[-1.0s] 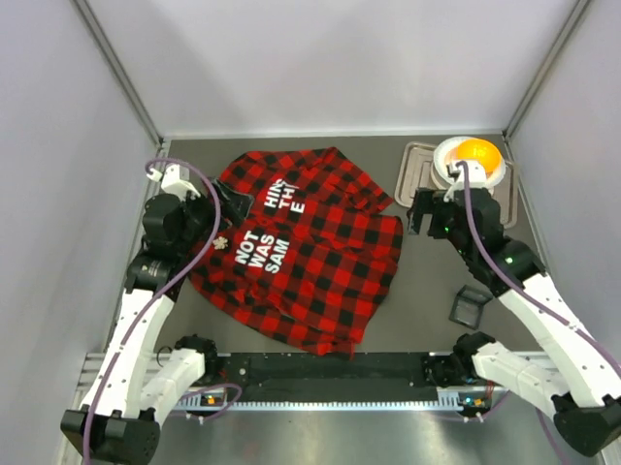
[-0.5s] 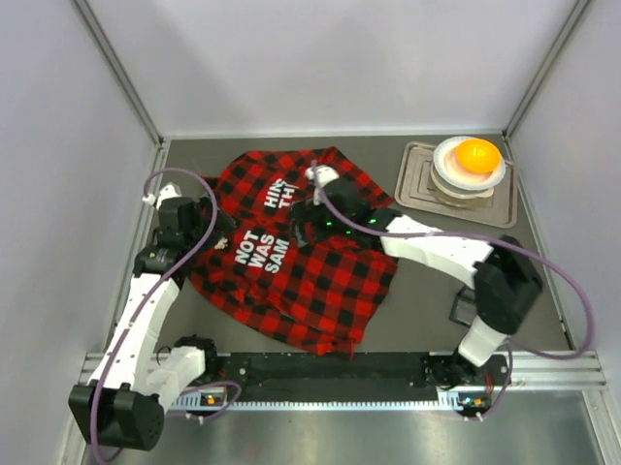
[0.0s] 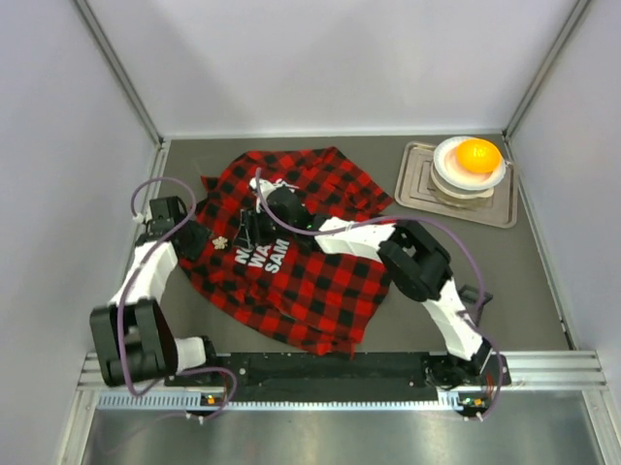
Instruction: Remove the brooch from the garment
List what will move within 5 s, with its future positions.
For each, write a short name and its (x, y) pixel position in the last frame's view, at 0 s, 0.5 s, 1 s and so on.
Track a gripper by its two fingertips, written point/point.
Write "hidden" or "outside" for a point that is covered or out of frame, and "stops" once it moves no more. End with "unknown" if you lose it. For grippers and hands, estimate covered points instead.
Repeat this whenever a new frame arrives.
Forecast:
robot's right gripper: (233, 244)/(244, 239) (220, 251)/(227, 248) (217, 253)/(225, 250) (213, 251)/(222, 247) (217, 249)/(224, 245) (218, 243)/(228, 238) (216, 244)/(222, 242) (210, 242)/(215, 241) (220, 244)/(224, 243) (242, 225)/(248, 223) (243, 227)/(250, 224)

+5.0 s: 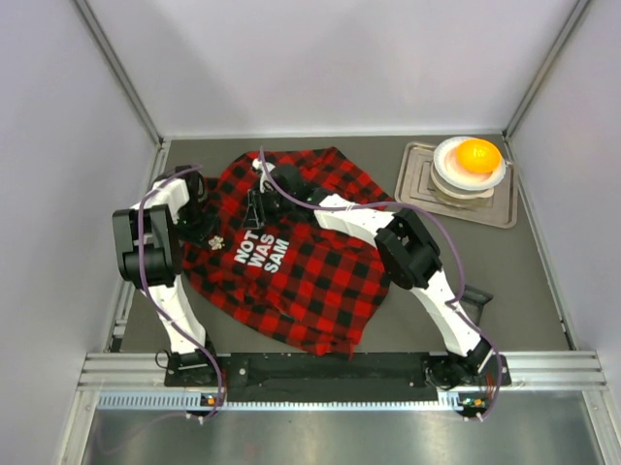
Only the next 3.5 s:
small gold brooch: (216, 242) (217, 243) (215, 245) (223, 242) (225, 248) stops
robot's left gripper: (208, 252)/(216, 239) (211, 247)/(216, 239) (211, 242)/(211, 242) (219, 236)/(219, 236) (220, 247)/(220, 247) stops
robot's right gripper: (243, 226)/(250, 224) (240, 228)/(246, 226) (233, 231)/(239, 229) (225, 234)/(230, 233) (222, 240)/(226, 239) stops

